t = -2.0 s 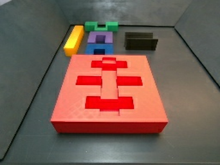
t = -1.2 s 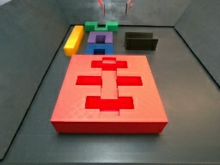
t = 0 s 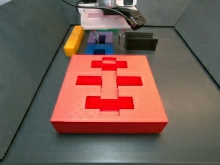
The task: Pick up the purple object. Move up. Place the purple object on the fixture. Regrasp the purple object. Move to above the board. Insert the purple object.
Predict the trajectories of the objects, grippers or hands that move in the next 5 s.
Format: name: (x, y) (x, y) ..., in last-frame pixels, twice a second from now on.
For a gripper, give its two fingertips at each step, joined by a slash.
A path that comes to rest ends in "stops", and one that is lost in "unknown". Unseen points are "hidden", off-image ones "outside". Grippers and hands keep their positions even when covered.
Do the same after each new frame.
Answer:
purple U-shaped block: (100, 39) (100, 39) (100, 39) (100, 39) (100, 39) (99, 38) (99, 35) (98, 27) (103, 19) (115, 6) (122, 8)
gripper: (119, 44)/(99, 44) (119, 46)/(99, 47) (118, 45)/(99, 46) (115, 45)/(103, 46) (113, 45)/(104, 45) (112, 45)/(103, 45) (111, 45)/(102, 45) (111, 34)/(102, 34) (117, 25)/(107, 25) (129, 12)/(119, 11) (138, 11)/(127, 11)

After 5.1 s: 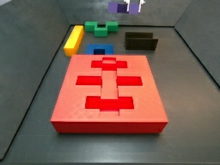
purple U-shaped block: (123, 8) (129, 12) (134, 16) (139, 16) (144, 21) (147, 29) (146, 30) (145, 31) (144, 33) stops
gripper: (139, 11)/(128, 11) (144, 16)/(134, 16) (149, 18)/(139, 17) (154, 16)/(143, 16) (159, 19)/(149, 20) (162, 27)/(152, 28) (161, 29)/(151, 29) (159, 31)/(149, 31) (164, 31)/(142, 31) (165, 31)/(143, 32) (171, 15)/(147, 17)

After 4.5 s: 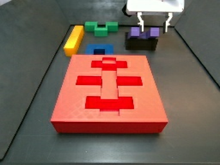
gripper: (165, 31)/(143, 32) (171, 15)/(147, 17) (180, 5)/(156, 7) (184, 9)/(161, 12) (182, 10)/(161, 14) (177, 10)/(156, 13) (169, 12)/(147, 13) (169, 17)/(146, 17) (170, 20)/(146, 20) (169, 24)/(146, 24) (167, 30)/(145, 29)

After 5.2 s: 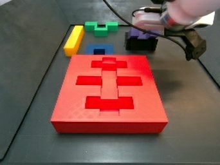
purple U-shaped block: (143, 34) (143, 34) (143, 34) (145, 34) (145, 34) (145, 34) (148, 24) (151, 1) hidden hidden hidden
gripper: (166, 33)/(144, 32) (164, 35)/(143, 34) (164, 35)/(143, 34) (158, 34)/(149, 34) (158, 34)/(149, 33) (159, 34)/(149, 34) (159, 34)/(149, 33) outside outside outside outside

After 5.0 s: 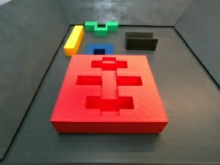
purple U-shaped block: hidden hidden (99, 6) (110, 25) (118, 52) (116, 75) (112, 85) (111, 86) (112, 85) (111, 91) (111, 97)
gripper: outside outside outside (147, 11)/(122, 12) (153, 51)/(130, 51) (145, 72)/(124, 71) (140, 82)/(120, 82) (139, 82)/(119, 82) (139, 80)/(120, 80) (137, 86)/(118, 86) (136, 96)/(119, 96)

